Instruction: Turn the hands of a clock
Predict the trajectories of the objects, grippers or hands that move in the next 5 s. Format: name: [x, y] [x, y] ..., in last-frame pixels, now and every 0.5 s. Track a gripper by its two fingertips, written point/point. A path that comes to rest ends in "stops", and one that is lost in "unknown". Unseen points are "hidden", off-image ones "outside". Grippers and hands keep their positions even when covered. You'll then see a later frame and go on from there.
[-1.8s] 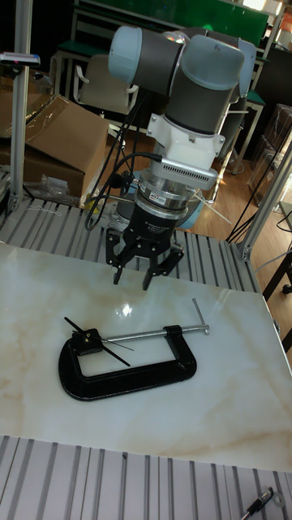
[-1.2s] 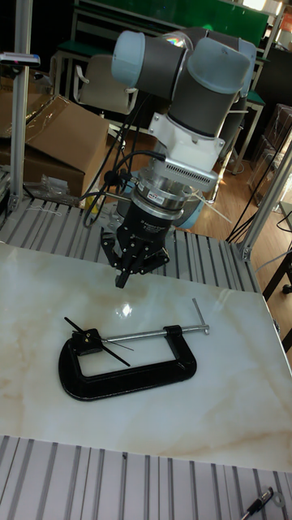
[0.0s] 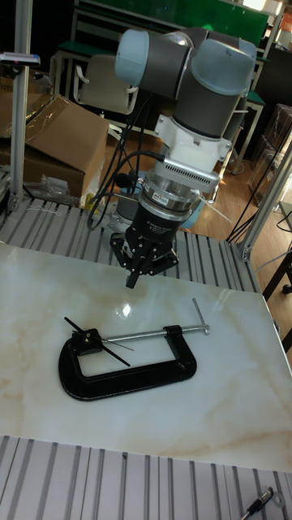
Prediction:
black two-finger gripper: [128, 287]/[132, 288] [127, 285]/[131, 286] [124, 283]/[128, 284] [130, 284]/[133, 286] [140, 289]/[144, 290] [133, 311]/[154, 313] [122, 331]/[147, 332] [111, 349]/[134, 350] [107, 358]/[130, 359] [107, 361]/[130, 361] [108, 364]/[131, 364]

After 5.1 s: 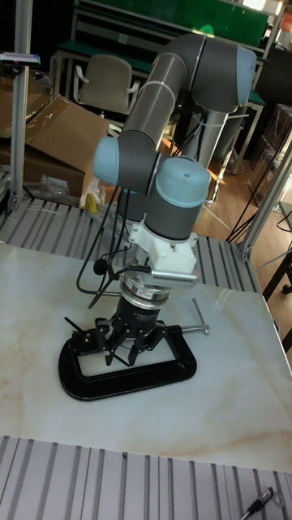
long black clock hand: [108, 350] [105, 351] [102, 353] [99, 354] [95, 355] [86, 355] [76, 354] [68, 353] [68, 353] [68, 353] [66, 350]
short black clock hand: [76, 327] [77, 327] [78, 327] [79, 326] [81, 326] [85, 325] [90, 326] [94, 326] stops
black two-finger gripper: [108, 365]/[131, 365] [104, 366]/[126, 366] [99, 367]/[120, 367] [93, 368]/[114, 368] [84, 375]/[105, 374] [71, 374]/[92, 373] [57, 371]/[77, 370] [46, 368]/[66, 367] [45, 371]/[65, 370] [45, 374]/[64, 373] [40, 370]/[59, 369]

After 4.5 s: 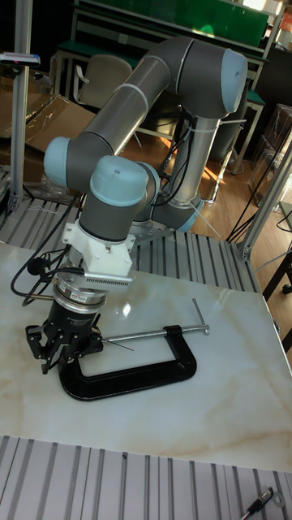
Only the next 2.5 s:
long black clock hand: [68, 353] [66, 350] [65, 347] [63, 344] stops
black two-finger gripper: [45, 374]/[64, 373] [40, 370]/[59, 369] [35, 367]/[55, 365] [30, 363]/[51, 361] [29, 364]/[42, 363] [27, 365]/[31, 365]

